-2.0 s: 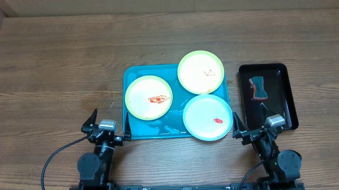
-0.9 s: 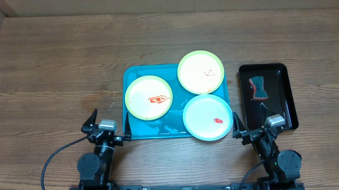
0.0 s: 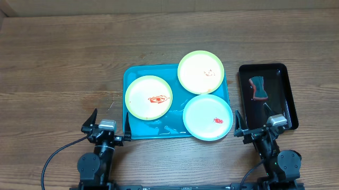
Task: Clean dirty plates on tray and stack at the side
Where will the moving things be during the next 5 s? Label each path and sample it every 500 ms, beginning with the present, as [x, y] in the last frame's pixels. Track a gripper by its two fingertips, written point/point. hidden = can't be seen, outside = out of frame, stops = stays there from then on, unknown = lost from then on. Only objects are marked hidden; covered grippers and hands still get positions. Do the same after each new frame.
yellow plate: [149, 98] [149, 98] [149, 98] [149, 98] [149, 98] [149, 98] [150, 98] [153, 98] [155, 98] stops
left gripper: [96, 109]/[127, 112] [94, 107]/[127, 112] [110, 87]/[125, 94] [142, 82]/[137, 91] [140, 87]/[133, 91] [133, 93]/[130, 94] [137, 92]/[133, 94] [140, 93]/[136, 95] stops
right gripper: [237, 110]/[265, 103] [240, 106]/[271, 99] [245, 80]/[266, 80] [230, 71]/[235, 88] [228, 72]/[233, 88] [227, 72]/[233, 88] [227, 72]/[233, 88] [227, 72]/[233, 88] [229, 72]/[234, 88] [258, 71]/[261, 86] [261, 73]/[263, 86]

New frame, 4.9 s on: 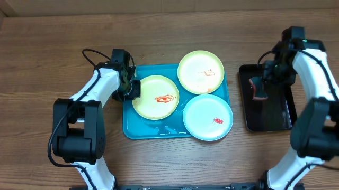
green and pink sponge: [258, 88] [258, 88] [253, 83] [248, 78] [236, 76] [197, 86] [169, 93] [163, 93] [167, 91] [171, 89] [158, 100]
right gripper: [262, 71]/[264, 84] [256, 82]/[260, 93] [251, 77]/[254, 87] [246, 73]/[249, 82] [234, 71]/[237, 80] [195, 82]/[198, 90] [167, 89]/[169, 97] [161, 88]/[164, 97] [165, 87]/[168, 95] [169, 85]/[172, 93] [155, 95]/[160, 104]

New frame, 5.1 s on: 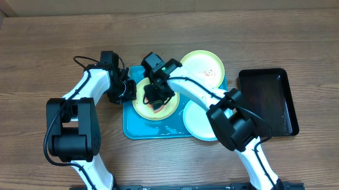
yellow plate: [156, 98] [156, 97] [156, 94] [155, 94] [156, 93] [154, 94] [150, 91] [144, 84] [138, 78] [139, 69] [147, 91]
green and pink sponge: [154, 102] [166, 103] [157, 87] [166, 93] [156, 102] [163, 81] [178, 62] [195, 48] [211, 34] [215, 32] [215, 32]
left gripper: [136, 96]/[135, 97] [136, 96]/[135, 97] [136, 96]/[135, 97] [136, 96]/[135, 97] [136, 96]/[135, 97] [135, 96]/[133, 97] [133, 91]/[131, 93] [129, 83]/[128, 86] [126, 75]/[125, 78] [130, 69]/[128, 72] [141, 91]/[137, 92]
right gripper: [151, 98]/[157, 107] [163, 99]/[167, 108] [155, 82]/[159, 91] [163, 89]/[167, 97] [153, 98]/[158, 106] [161, 77]/[165, 86] [176, 57]/[180, 67] [193, 42]/[197, 54] [210, 28]/[213, 41] [213, 25]/[216, 38] [213, 25]/[216, 38]

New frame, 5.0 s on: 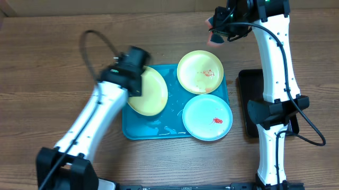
yellow plate: [147, 91] [85, 87] [79, 98] [78, 101] stops
light blue plate: [208, 117] [208, 117] [208, 117] [208, 117] [208, 117] [208, 117] [208, 117] [208, 117] [204, 117] [170, 99] [161, 98]
green and pink sponge: [215, 32] [215, 32] [215, 32] [215, 32] [215, 32] [215, 32] [215, 32] [215, 32] [215, 32] [215, 32] [192, 56]
left gripper: [141, 91]/[137, 92] [67, 94]/[64, 97] [65, 105]/[62, 108] [105, 99]/[101, 104] [155, 89]/[151, 96] [185, 95]/[180, 103] [192, 106]/[188, 111] [190, 108]/[187, 111] [186, 103]/[184, 107] [151, 90]/[148, 93] [144, 94]/[141, 97]
right gripper: [213, 25]/[216, 38] [213, 25]/[216, 38] [213, 25]/[216, 38] [213, 25]/[216, 38] [213, 25]/[216, 38] [213, 25]/[216, 38] [213, 25]/[216, 38] [213, 25]/[216, 38] [213, 25]/[216, 38] [213, 25]/[216, 38] [190, 50]/[193, 61]

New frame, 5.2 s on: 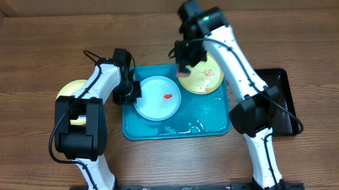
light blue plate: [157, 98] [157, 98] [157, 97] [157, 98] [157, 97] [157, 96] [157, 96] [157, 96] [153, 93] [147, 88] [142, 77]
green and pink sponge: [183, 66] [173, 85] [170, 96] [169, 102] [158, 104] [163, 96] [173, 91] [172, 100] [202, 62] [227, 32] [227, 32]
left gripper: [141, 96]/[138, 98] [141, 96]/[138, 98] [141, 96]/[138, 98] [141, 96]/[138, 98] [141, 95]/[138, 98] [141, 95]/[138, 98] [141, 95]/[138, 98] [141, 95]/[138, 98] [139, 94]/[136, 96] [135, 90]/[131, 92] [129, 79]/[127, 82]
right gripper: [181, 60]/[184, 71] [171, 80]/[175, 89] [168, 91]/[171, 100] [167, 98]/[171, 107] [155, 99]/[160, 108] [161, 91]/[165, 100] [170, 86]/[174, 95] [169, 95]/[173, 103] [200, 56]/[204, 67] [225, 25]/[228, 38] [225, 25]/[228, 38]

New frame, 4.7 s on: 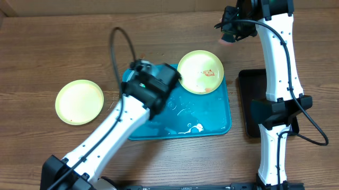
yellow plate: [201, 72] [201, 72] [201, 72] [201, 72] [201, 72] [201, 72] [202, 73] [203, 74] [205, 75] [182, 82] [170, 86]
light blue plate: [143, 80] [142, 75] [146, 78] [136, 83] [112, 91] [88, 99] [79, 102] stops
green and pink sponge: [227, 32] [227, 32] [227, 32] [227, 32] [227, 32] [227, 32] [227, 32] [227, 32] [227, 32] [210, 51] [188, 74]
left gripper: [130, 83]/[127, 86] [129, 77]/[127, 79] [132, 80]/[129, 83] [124, 86]/[121, 89] [103, 95]/[100, 98] [82, 103]/[79, 106] [101, 99]/[97, 102] [138, 88]/[135, 91] [176, 78]/[173, 81] [168, 79]/[164, 82] [156, 84]/[151, 87]
right gripper: [225, 25]/[228, 38] [225, 25]/[228, 38] [225, 25]/[228, 38] [225, 25]/[228, 38] [225, 25]/[228, 38] [225, 25]/[228, 38] [225, 25]/[228, 38] [225, 25]/[228, 38] [225, 25]/[228, 38] [208, 45]/[211, 56] [186, 68]/[190, 78]

